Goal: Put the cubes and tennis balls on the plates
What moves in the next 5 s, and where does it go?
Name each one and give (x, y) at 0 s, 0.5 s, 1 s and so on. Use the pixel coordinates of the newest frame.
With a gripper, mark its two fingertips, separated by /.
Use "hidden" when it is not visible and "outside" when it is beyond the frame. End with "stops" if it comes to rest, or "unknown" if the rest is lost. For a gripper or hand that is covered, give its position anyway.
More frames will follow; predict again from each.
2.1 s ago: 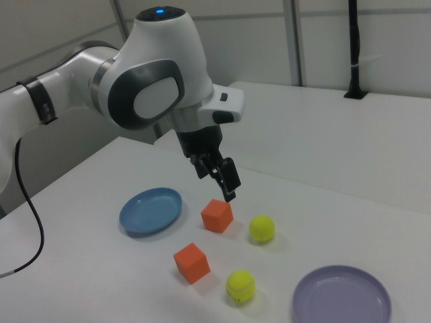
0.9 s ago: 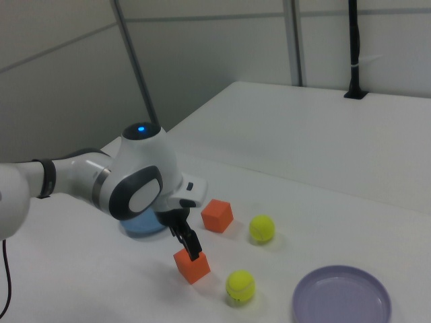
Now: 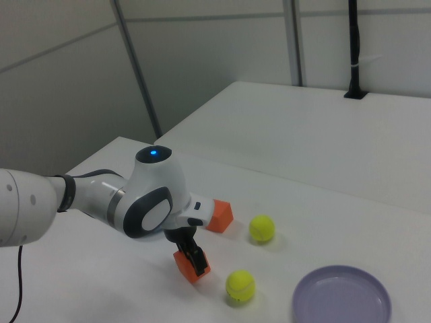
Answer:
orange cube: (192, 264) (193, 263) (193, 262) (193, 262) (193, 262) (193, 262) (193, 262) (176, 235) (155, 200) (152, 203) (153, 209)
gripper: (201, 273)/(184, 251) (201, 268)/(185, 247) (201, 259)/(184, 237) (198, 272)/(182, 250) (198, 274)/(182, 253) (200, 265)/(183, 244) (199, 267)/(183, 246) (197, 258)/(184, 243) (163, 194)/(151, 183) (156, 210)/(144, 200) (166, 194)/(148, 179)

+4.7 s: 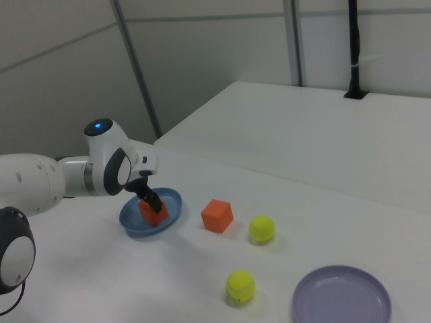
orange cube: (217, 216) (217, 216) (216, 216) (214, 214) (211, 213) (199, 206) (153, 181) (148, 195) stops
gripper: (159, 210)/(145, 198) (183, 190)/(162, 178) (221, 204)/(195, 196) (224, 227)/(198, 218) (226, 220)/(200, 212) (219, 208)/(202, 203) (163, 184)/(147, 178) (157, 200)/(141, 194) (158, 187)/(134, 179) (182, 188)/(160, 176) (239, 257)/(217, 238)

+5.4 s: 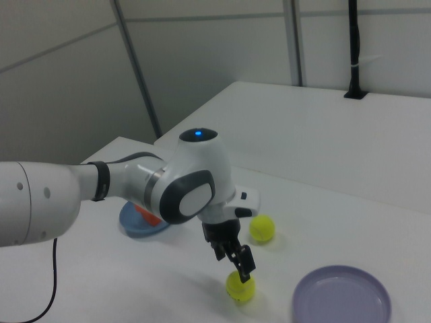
yellow tennis ball: (240, 285) (240, 285) (257, 279) (284, 285) (314, 293) (319, 296) (317, 297) (316, 298) stops
yellow tennis ball: (262, 228) (262, 228) hidden hidden hidden hidden hidden (268, 233) (297, 252) (325, 271) (350, 289)
gripper: (246, 280)/(223, 260) (253, 296)/(230, 276) (260, 293)/(243, 277) (326, 294)/(306, 272) (337, 300)/(312, 273) (292, 237)/(265, 217) (272, 230)/(248, 212) (272, 241)/(253, 227) (308, 224)/(291, 208) (348, 272)/(330, 252) (326, 257)/(297, 231)

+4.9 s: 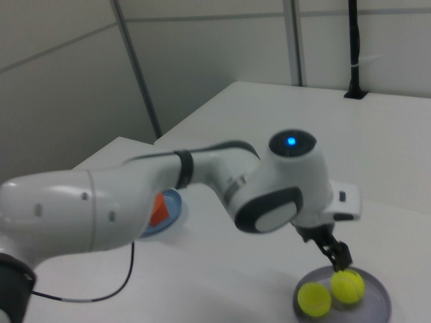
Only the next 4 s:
yellow tennis ball: (348, 286) (360, 302) (368, 315) (361, 320) stops
gripper: (340, 270)/(311, 244) (251, 213)/(224, 195) (236, 207)/(209, 190) (229, 208)/(202, 191) (229, 208)/(202, 191) (228, 207)/(201, 190) (228, 207)/(202, 189) (227, 204)/(201, 187) (227, 203)/(200, 185)

